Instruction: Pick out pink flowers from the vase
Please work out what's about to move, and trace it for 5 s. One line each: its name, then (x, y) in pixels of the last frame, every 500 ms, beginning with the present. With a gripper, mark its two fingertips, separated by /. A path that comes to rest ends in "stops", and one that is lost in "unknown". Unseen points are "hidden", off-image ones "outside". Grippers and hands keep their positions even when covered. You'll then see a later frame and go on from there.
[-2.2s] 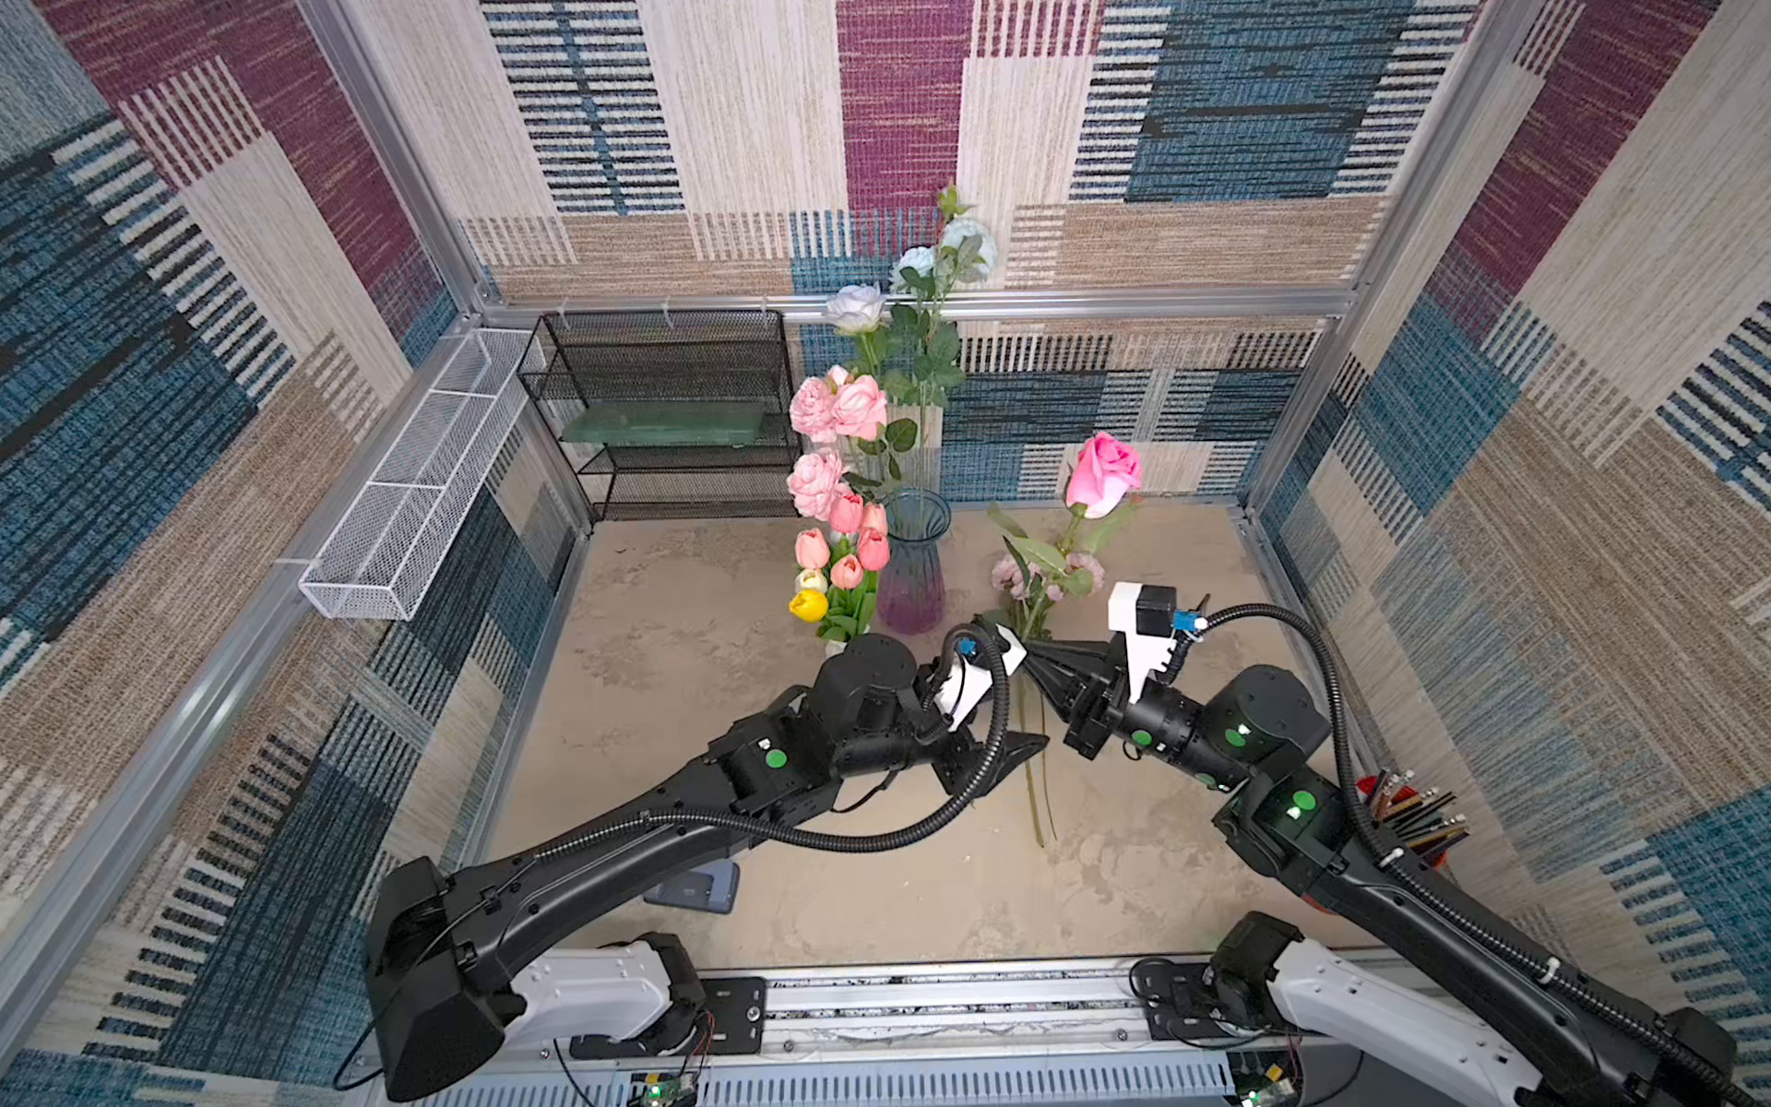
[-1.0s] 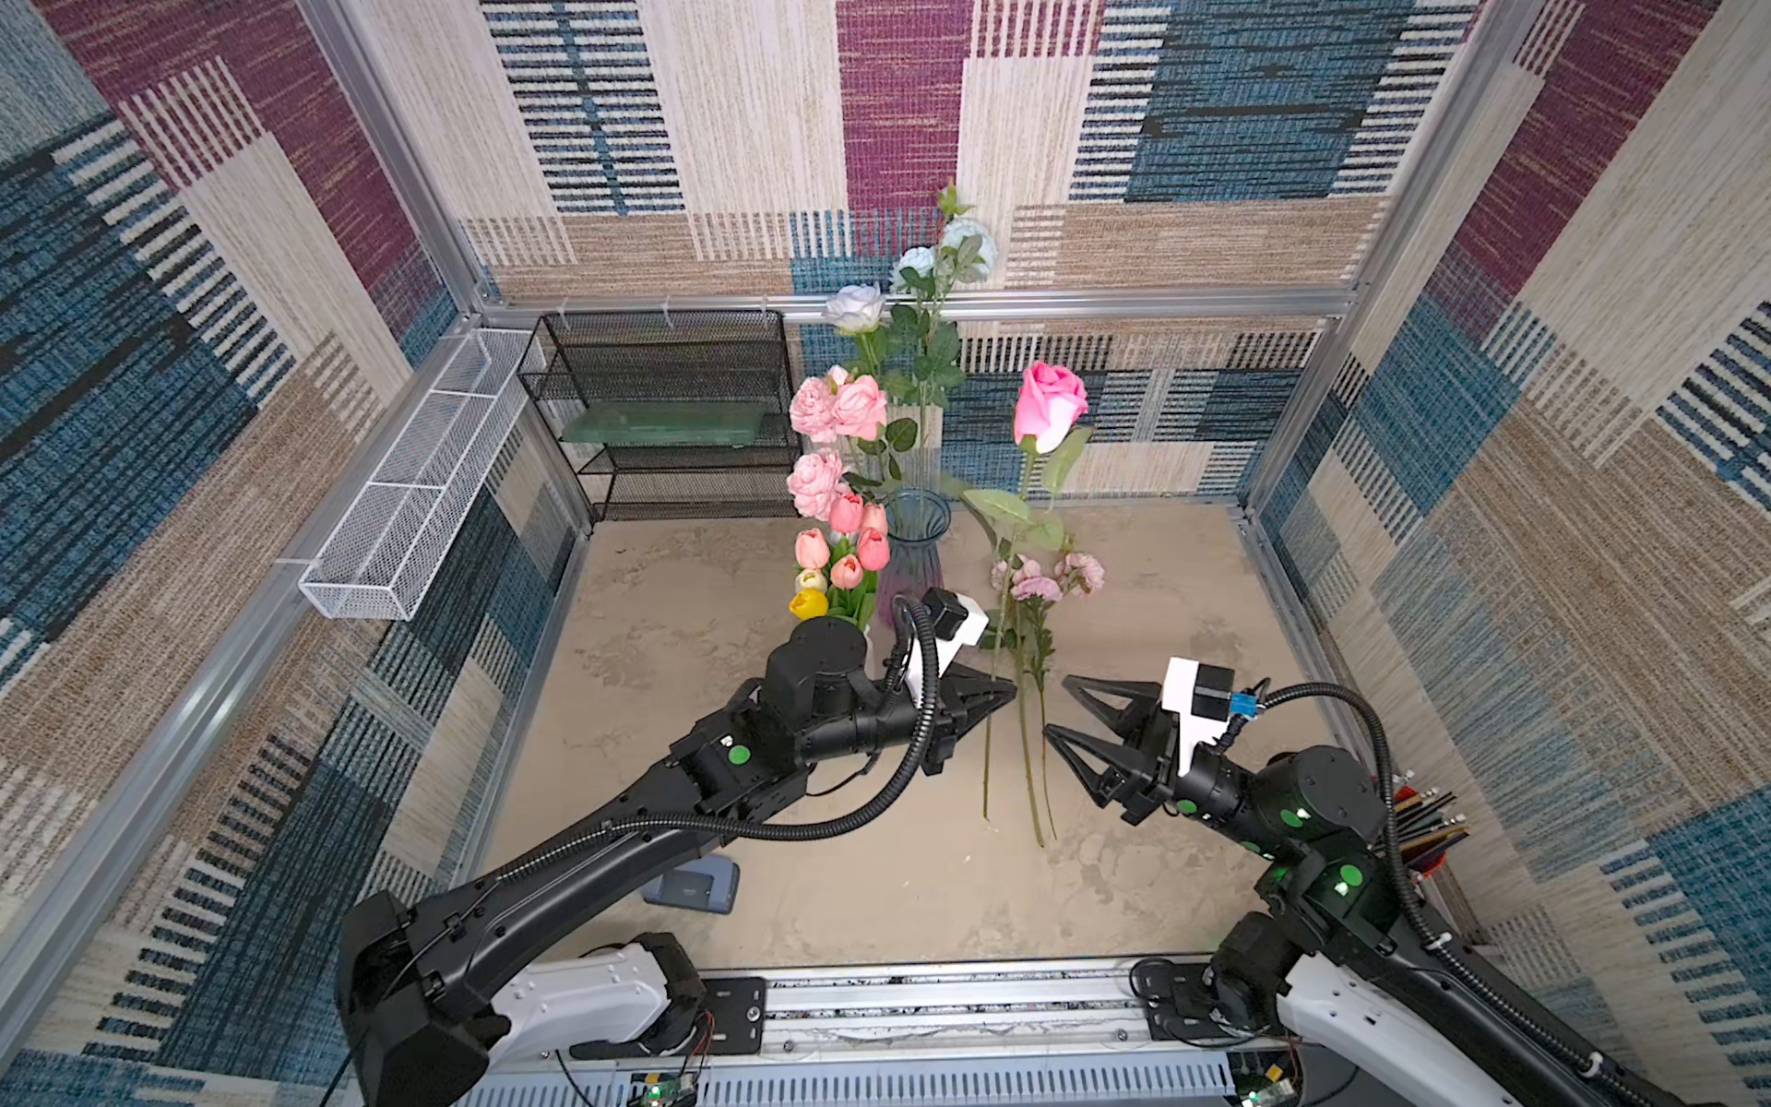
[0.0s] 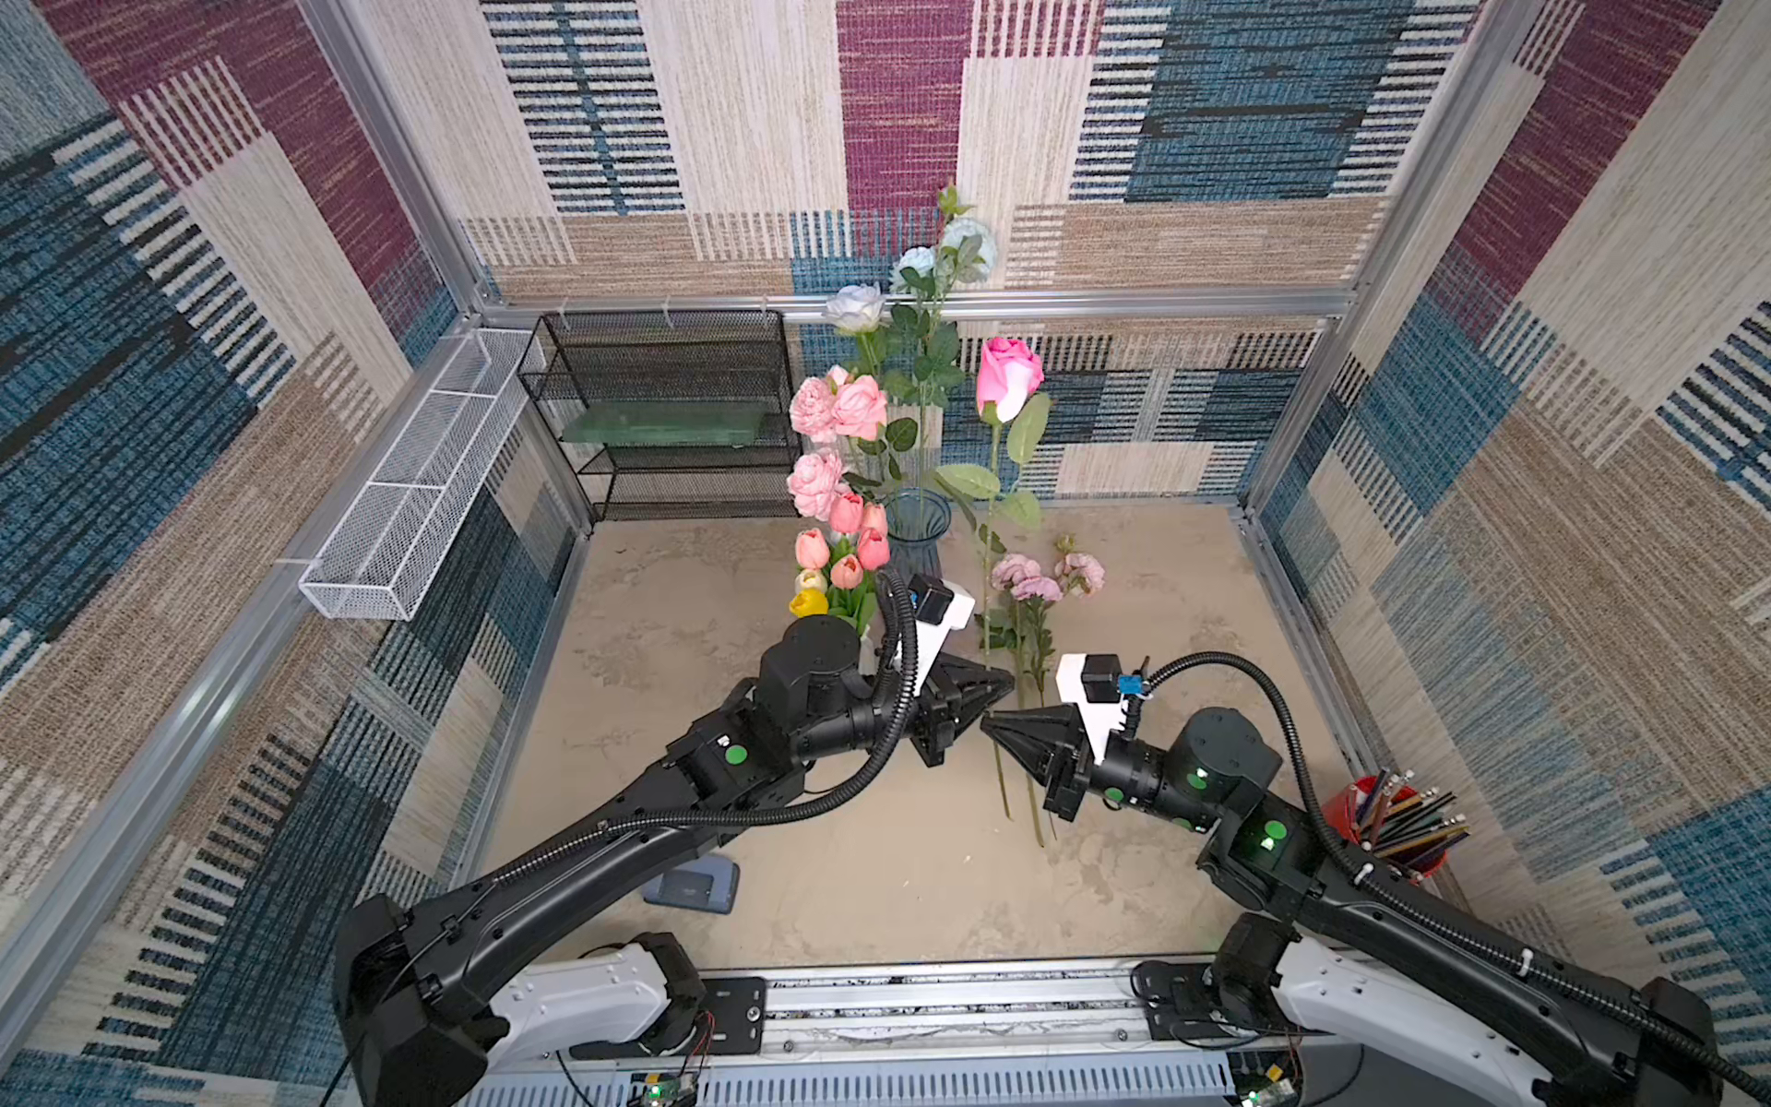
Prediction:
bright pink rose: (999, 520) (1118, 487) (1115, 606) (1093, 634) (1083, 649) (1070, 654) (1065, 656) stops
robot's left gripper: (1008, 680)/(1013, 685) (942, 708)/(968, 737) (848, 794)/(875, 826) (844, 827)/(866, 860) (846, 830)/(867, 864) (845, 830)/(866, 864) (845, 830)/(866, 864) (845, 830)/(866, 864) (845, 830)/(866, 863) (821, 809)/(846, 840) (771, 802)/(799, 832)
robot's right gripper: (983, 720)/(984, 718) (1053, 684)/(1055, 682) (1084, 728)/(1086, 728) (1077, 744)/(1079, 744) (1076, 746)/(1078, 746) (1063, 749)/(1070, 749) (1055, 738)/(1068, 739) (1079, 739)/(1084, 740) (1069, 721)/(1077, 722) (1022, 642)/(1034, 637) (913, 545)/(929, 522)

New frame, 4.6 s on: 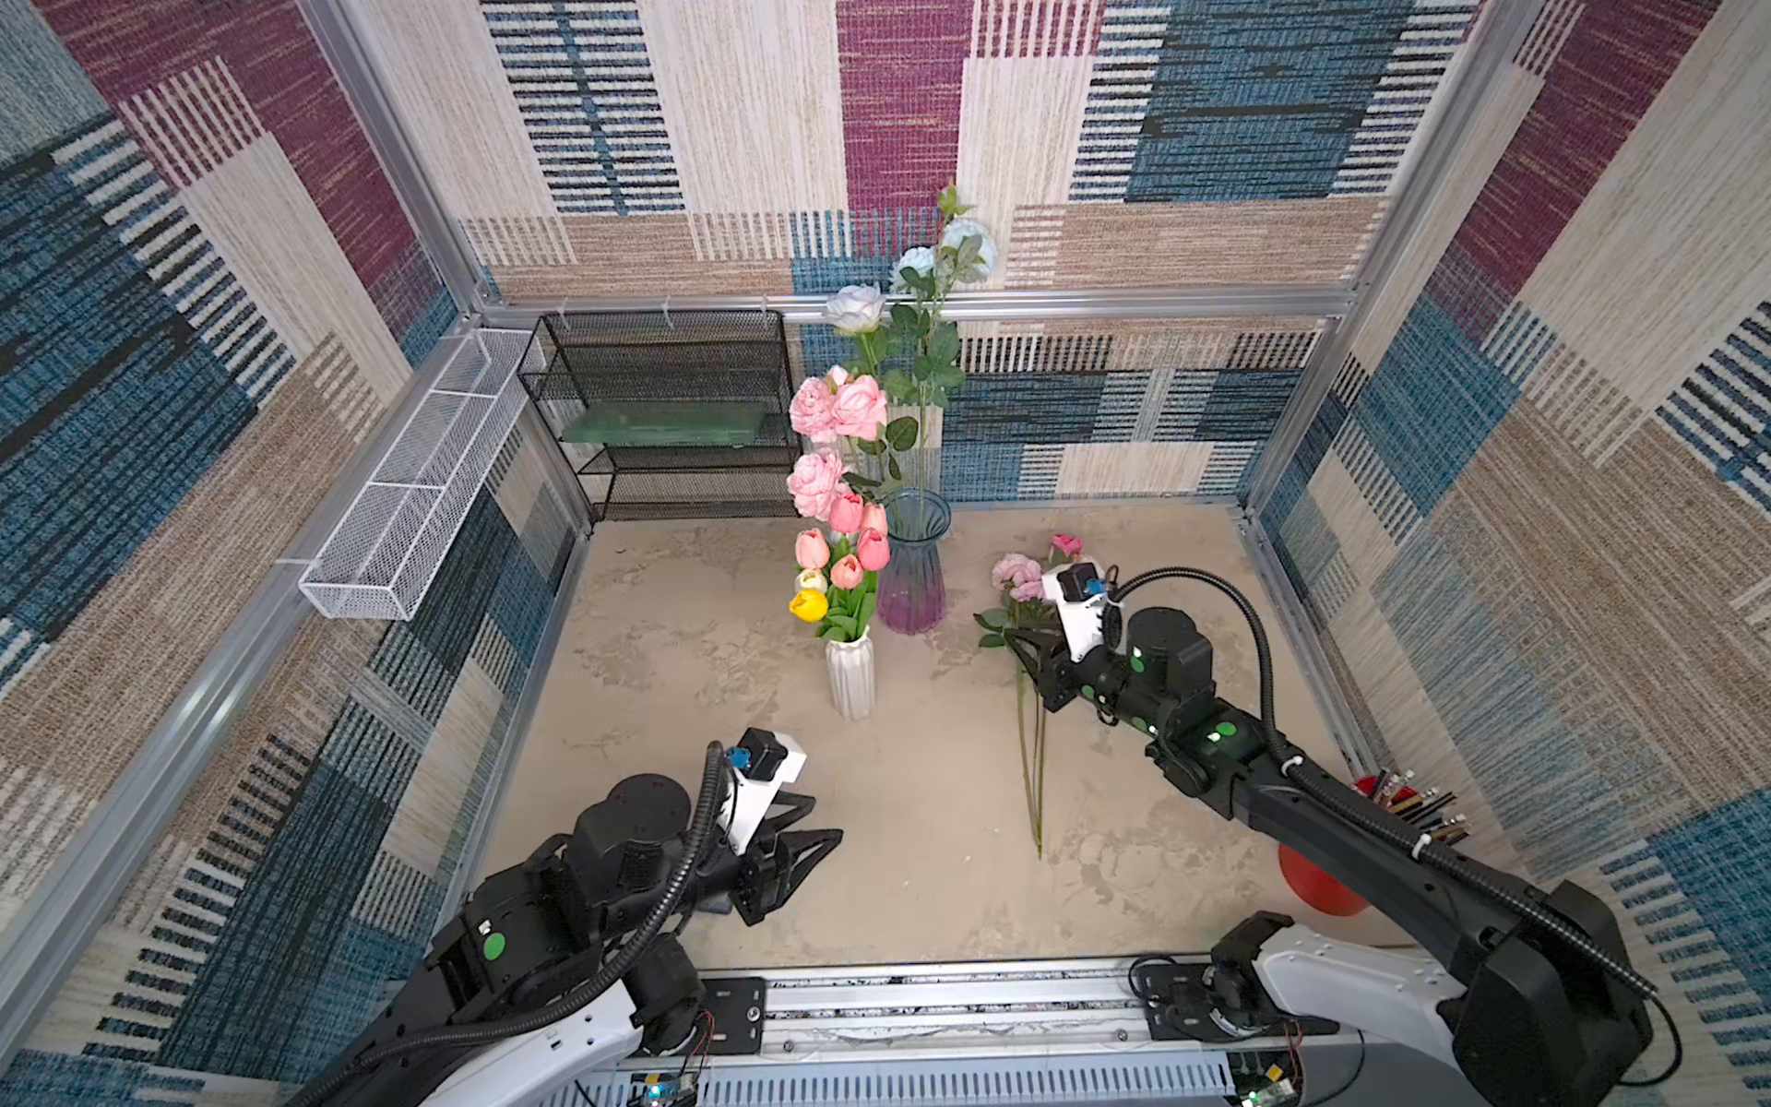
pale pink rose: (883, 473) (883, 473) (887, 459) (894, 440) (900, 420) (969, 363) (1033, 391) (1060, 527) (1082, 592) (1091, 592) (1051, 573)
robot's left gripper: (815, 805)/(840, 835) (766, 802)/(793, 831) (750, 796)/(779, 823) (750, 796)/(778, 823) (750, 796)/(778, 823) (750, 796)/(778, 824) (802, 755)/(838, 797) (896, 723)/(927, 773) (969, 702)/(992, 752) (997, 733)/(998, 736) (979, 715)/(980, 718)
robot's right gripper: (1006, 634)/(1018, 626) (907, 542)/(924, 518) (887, 524)/(901, 502) (890, 504)/(892, 502) (899, 475)/(901, 473) (925, 399)/(927, 396) (953, 493)/(955, 490) (984, 637)/(986, 634) (993, 688)/(994, 685) (1006, 688)/(1007, 685) (1010, 730)/(1022, 680)

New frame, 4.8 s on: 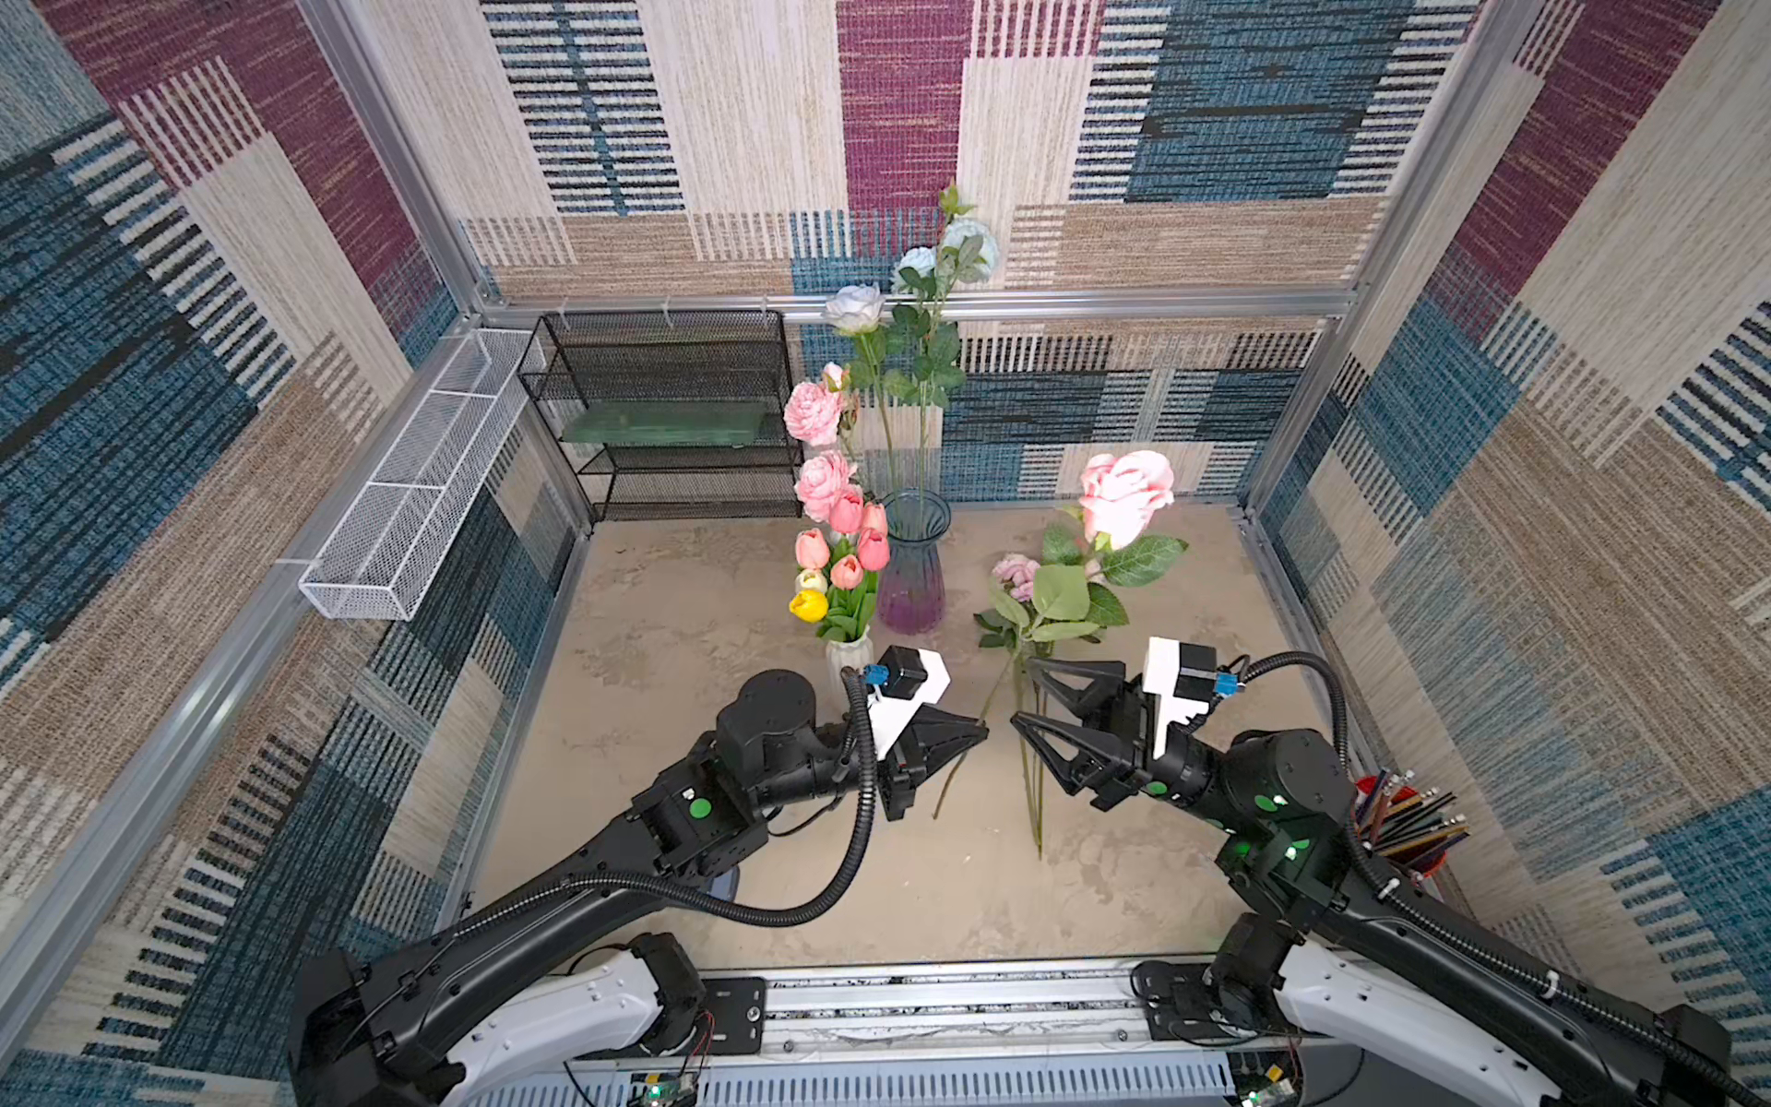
pale pink rose: (1071, 587) (1010, 547) (949, 506) (968, 548) (986, 589) (1005, 631) (999, 648) stops
robot's left gripper: (983, 728)/(984, 731) (971, 688)/(973, 690) (967, 687)/(968, 689) (945, 679)/(960, 697) (859, 728)/(885, 763) (800, 816)/(823, 855) stops
robot's right gripper: (1014, 715)/(1024, 666) (980, 763)/(989, 713) (946, 717)/(951, 703) (964, 701)/(966, 698) (1047, 685)/(1049, 685) (1004, 723)/(1006, 723) (994, 724)/(998, 726) (1005, 711)/(1017, 717) (978, 704)/(983, 705) (992, 707)/(996, 708) (994, 701)/(1003, 703)

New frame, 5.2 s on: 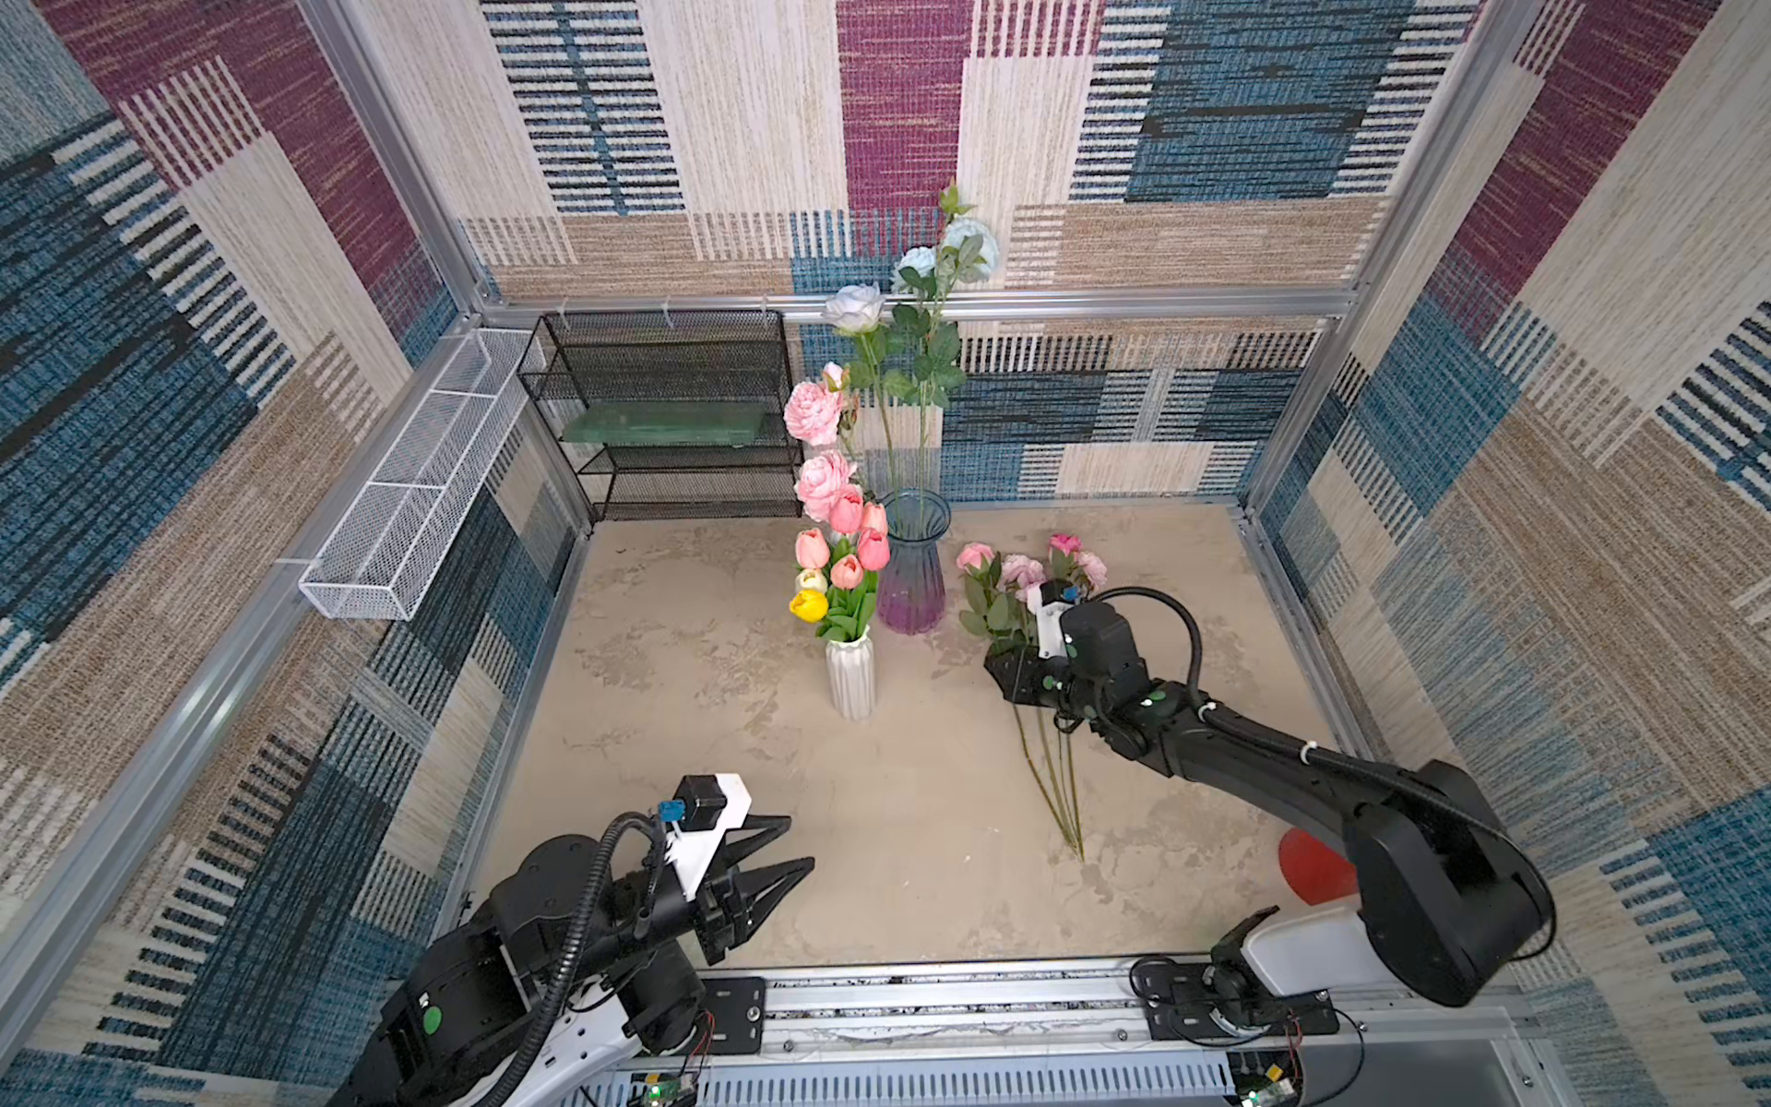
pink two-bloom peony stem: (838, 476) (838, 476) (838, 476) (827, 479) (844, 455) (875, 403) (902, 347) (926, 344) (963, 441) (1046, 476) (1088, 487)
robot's left gripper: (792, 823)/(813, 861) (785, 817)/(808, 853) (771, 811)/(795, 847) (770, 810)/(794, 845) (769, 807)/(794, 842) (772, 807)/(797, 841) (775, 811)/(799, 845) (795, 788)/(824, 829) (879, 683)/(918, 734) (948, 650)/(977, 701) (983, 686)/(989, 724)
robot's right gripper: (986, 662)/(995, 664) (943, 554)/(953, 544) (889, 520)/(901, 499) (865, 520)/(871, 506) (881, 504)/(882, 503) (906, 448)/(907, 446) (923, 405)/(924, 403) (933, 417)/(934, 414) (961, 540)/(962, 538) (1010, 581)/(1011, 579) (1042, 596)/(1042, 594)

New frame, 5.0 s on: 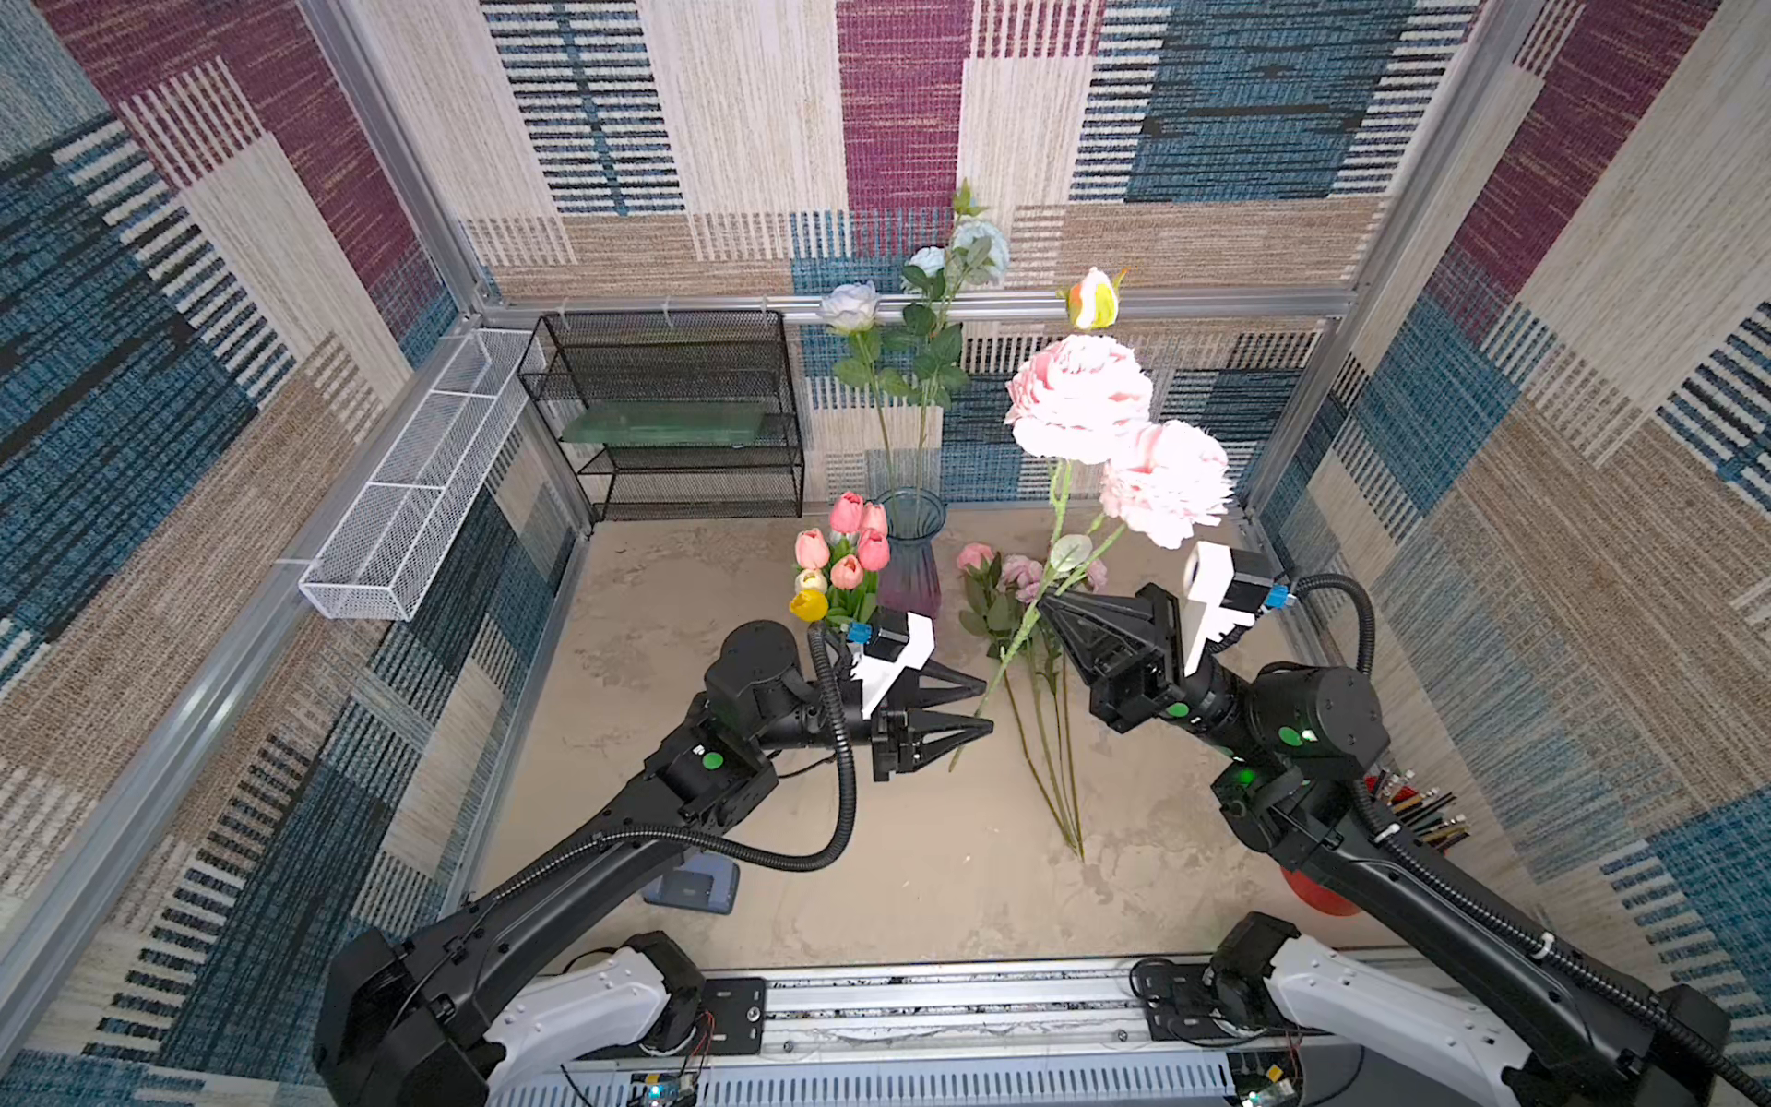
pink two-bloom peony stem: (1090, 487) (1085, 487) (1067, 479) (1056, 480) (1058, 478) (1063, 469) (1104, 479) (1046, 609) (1038, 634) stops
robot's left gripper: (984, 689)/(990, 726) (992, 704)/(994, 724) (983, 708)/(984, 712) (987, 701)/(988, 705) (986, 697)/(987, 700) (986, 691)/(990, 703) (910, 691)/(930, 733) (851, 764)/(871, 810) (850, 770)/(870, 816) (851, 770)/(871, 816) (796, 738)/(826, 770)
robot's right gripper: (1041, 597)/(1042, 595) (1033, 604)/(1034, 602) (1026, 632)/(1033, 594) (968, 655)/(983, 622) (968, 662)/(979, 640) (973, 649)/(974, 646) (1045, 633)/(1047, 631) (1037, 697)/(1039, 697) (1034, 706)/(1037, 707) (1038, 690)/(1058, 692) (987, 690)/(1003, 672)

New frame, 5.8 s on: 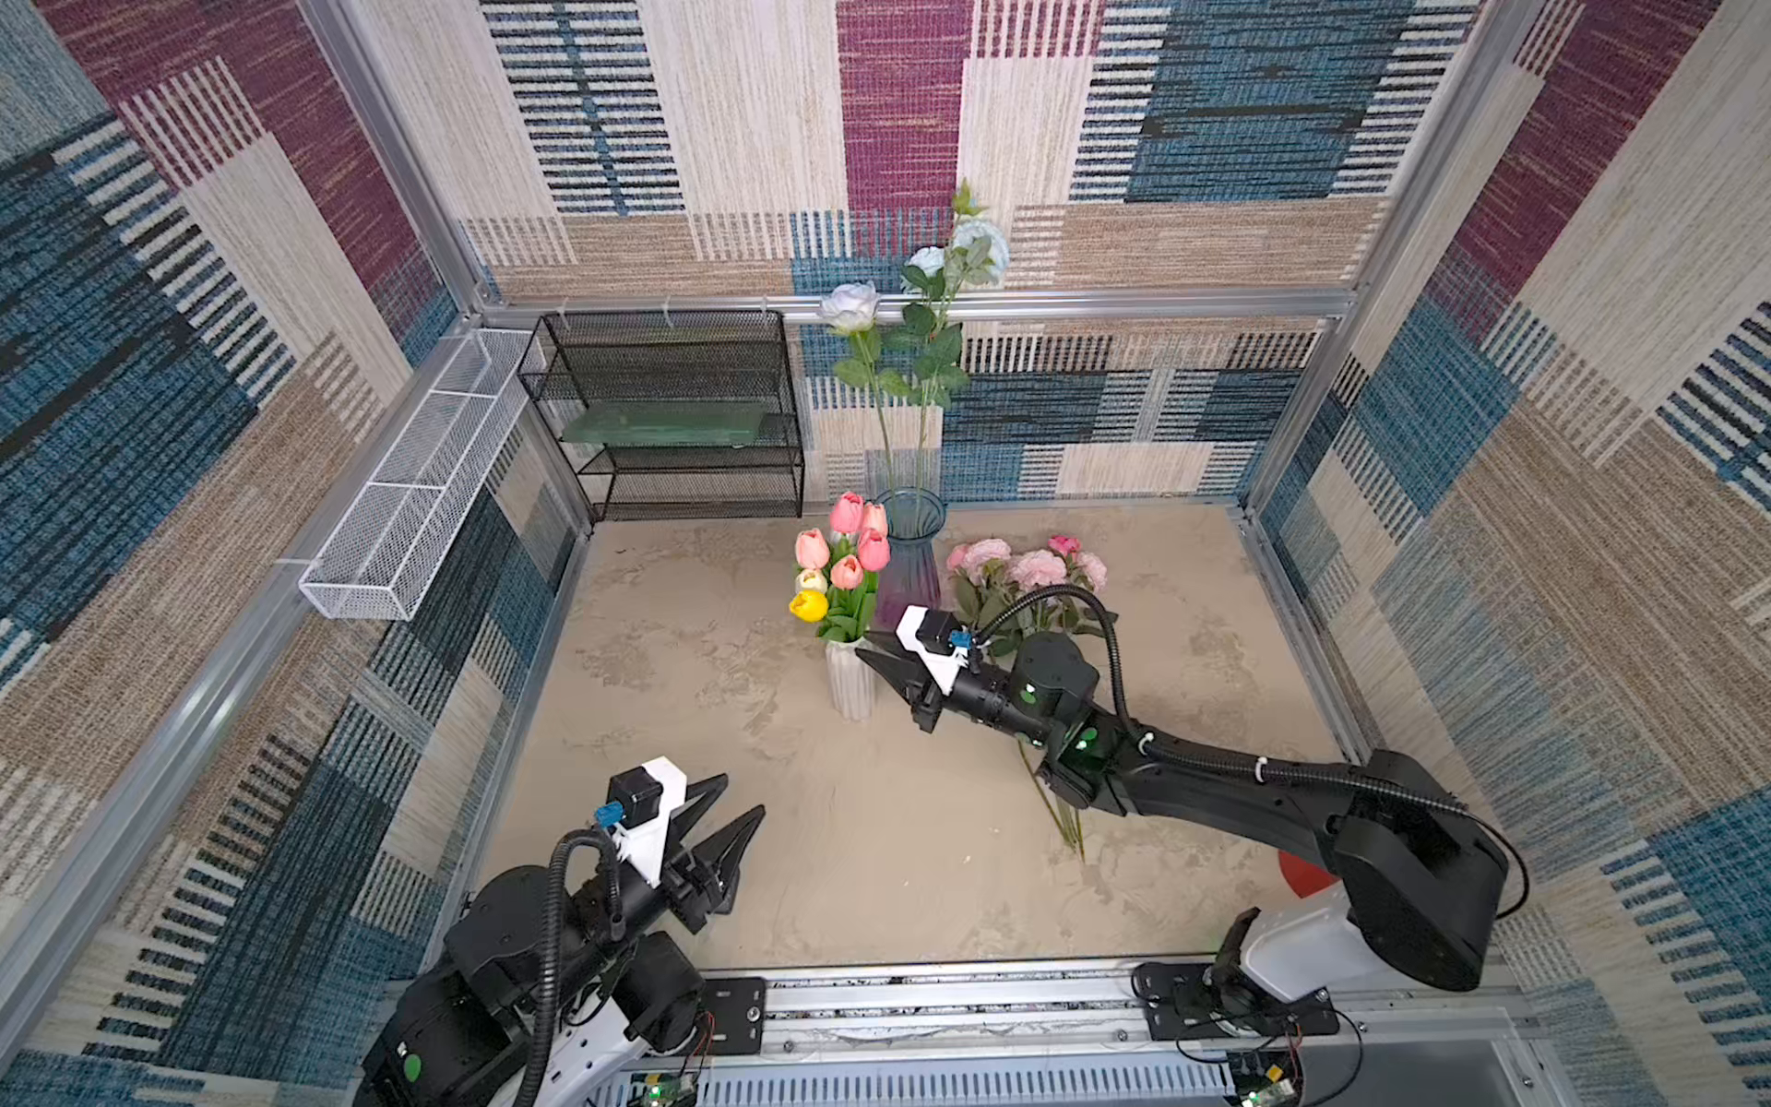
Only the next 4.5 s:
pink tulip: (847, 612) (847, 612) (847, 612) (847, 604) (847, 567) (911, 532) (956, 610) (978, 642) (988, 650) (984, 659)
robot's left gripper: (729, 779)/(763, 807) (727, 779)/(761, 808) (725, 781)/(758, 810) (726, 781)/(759, 811) (729, 781)/(762, 810) (760, 774)/(793, 805) (829, 735)/(863, 776) (898, 711)/(924, 767) (923, 731)/(926, 738) (923, 738)/(923, 741)
robot's right gripper: (859, 649)/(866, 635) (847, 614)/(856, 603) (840, 596)/(851, 586) (848, 582)/(849, 581) (837, 539)/(839, 536) (895, 490)/(897, 487) (960, 595)/(962, 591) (985, 619)/(986, 615) (996, 627)/(998, 624) (998, 643)/(1007, 612)

